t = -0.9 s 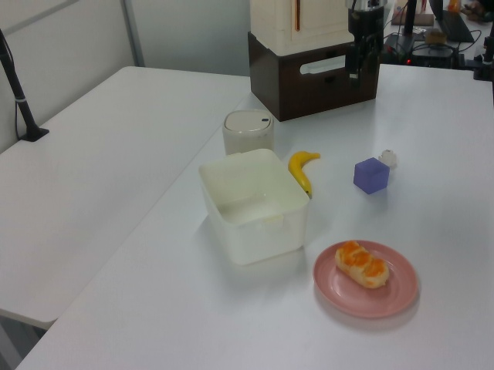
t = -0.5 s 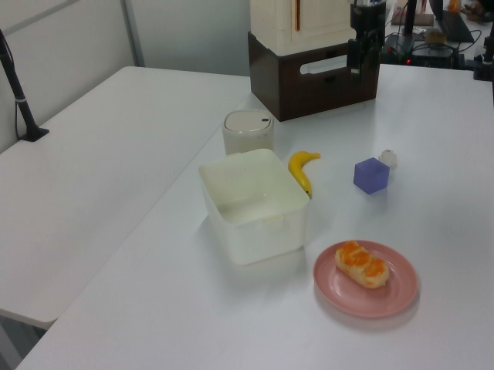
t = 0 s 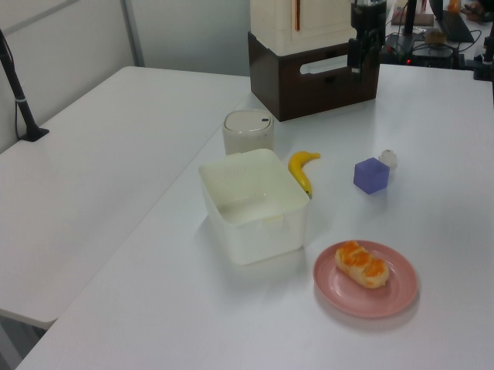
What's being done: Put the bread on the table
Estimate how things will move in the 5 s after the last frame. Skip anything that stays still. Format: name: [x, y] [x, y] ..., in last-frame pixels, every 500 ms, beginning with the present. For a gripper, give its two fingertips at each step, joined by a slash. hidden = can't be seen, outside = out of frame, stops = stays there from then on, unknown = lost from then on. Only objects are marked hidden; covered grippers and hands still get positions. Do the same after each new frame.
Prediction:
gripper: [374, 67]/[358, 81] [374, 67]/[359, 81] [373, 68]/[359, 82] [375, 68]/[361, 82] [376, 68]/[364, 83] [382, 81]/[373, 95] [382, 84]/[373, 99] [377, 104]/[368, 120] [369, 146]/[353, 164] [366, 219]/[348, 244] [363, 254]/[340, 280]

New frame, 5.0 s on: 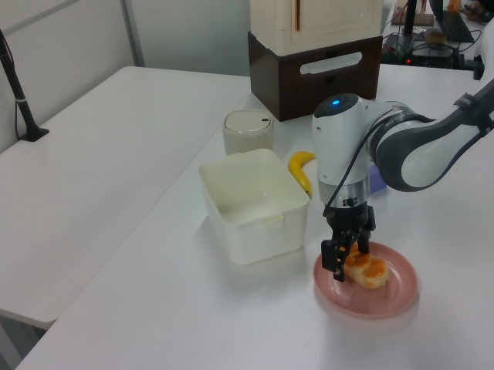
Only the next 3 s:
bread roll with orange topping: [362, 264] [358, 271] [349, 219] [344, 175] [350, 157] [363, 148] [361, 149]
gripper: [363, 254]/[340, 280] [357, 263]/[347, 276] [348, 233]/[346, 237] [341, 161]/[338, 166] [355, 120]/[347, 128] [362, 95]/[345, 107] [367, 71]/[352, 84]

